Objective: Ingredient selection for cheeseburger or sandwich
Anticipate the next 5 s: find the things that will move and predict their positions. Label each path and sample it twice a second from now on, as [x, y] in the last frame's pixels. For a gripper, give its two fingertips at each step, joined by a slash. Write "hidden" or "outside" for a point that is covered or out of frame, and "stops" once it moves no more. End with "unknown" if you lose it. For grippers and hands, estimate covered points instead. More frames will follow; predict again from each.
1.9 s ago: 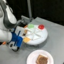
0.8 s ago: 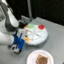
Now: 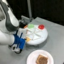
yellow cheese slice: [27, 40] [27, 40] [27, 39] [27, 39] [30, 41] [35, 44] [40, 45] hidden hidden hidden hidden
gripper: [25, 41]/[26, 39] [26, 40]/[26, 39] [26, 39]/[27, 39] [27, 39]/[27, 38] [28, 41]/[28, 41] [34, 43]/[34, 43] [43, 48]/[44, 48] [49, 57]/[49, 57] [48, 59]/[48, 59] [46, 58]/[46, 57] [45, 58]/[46, 57]

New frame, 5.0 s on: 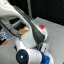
gripper: [45, 58]/[46, 57] [45, 58]/[45, 58] [44, 59]/[44, 59] [44, 60]/[44, 59] [42, 60]/[43, 60] [43, 60]/[43, 59] [44, 59]/[44, 58] [43, 59]/[44, 59] [42, 62]/[44, 56] [42, 63]/[45, 54] [41, 59]/[44, 49]

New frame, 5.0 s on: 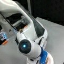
gripper: [41, 59]/[44, 49] [37, 48]/[42, 39] [33, 39]/[40, 33] [30, 32]/[36, 27] [31, 31]/[37, 26] [34, 35]/[39, 30] [33, 34]/[38, 29] [32, 34]/[37, 29] [32, 35]/[37, 30] [31, 34]/[36, 29] [30, 34]/[35, 29]

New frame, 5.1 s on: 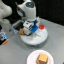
brown bread slice: [23, 32] [23, 32] [23, 32] [23, 32] [23, 32] [23, 32] [22, 35] [23, 37] [25, 39] stops
green lettuce leaf: hidden hidden hidden hidden hidden hidden hidden [25, 29] [23, 31] stops
red tomato slice: [41, 27] [41, 27] [41, 27] [41, 27] [41, 27] [41, 27] [39, 26] [35, 26] hidden hidden hidden
gripper: [30, 34]/[35, 29] [31, 34]/[36, 29] [31, 35]/[36, 30] [31, 35]/[36, 30] [31, 35]/[36, 31] [31, 35]/[36, 31] [32, 36]/[35, 31] [33, 36]/[33, 31] [35, 36]/[33, 32] stops

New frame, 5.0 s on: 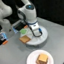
gripper: [36, 36]/[33, 32] [36, 34]/[33, 29] [36, 33]/[34, 28] [32, 30]/[32, 24] [27, 30]/[31, 24] [21, 32]/[27, 26] [19, 36]/[25, 30] [15, 42]/[20, 36] [16, 41]/[20, 34] [18, 40]/[23, 33] [20, 42]/[25, 34]

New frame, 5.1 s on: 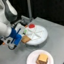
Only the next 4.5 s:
brown bread slice: [25, 39] [25, 39] [25, 39] [25, 39] [25, 39] [25, 39] [25, 39] [26, 39] [27, 39] [28, 39]
red tomato slice: [32, 26] [32, 26] [32, 26] [32, 26] [32, 26] [32, 26] [32, 26] [32, 26] [31, 26] [30, 27]
gripper: [20, 42]/[25, 35] [21, 42]/[25, 35] [21, 44]/[25, 36] [21, 44]/[25, 36] [21, 43]/[25, 36] [22, 42]/[24, 37] [23, 40]/[24, 38] [23, 40]/[24, 38] [24, 40]/[24, 38] [26, 39]/[27, 38]

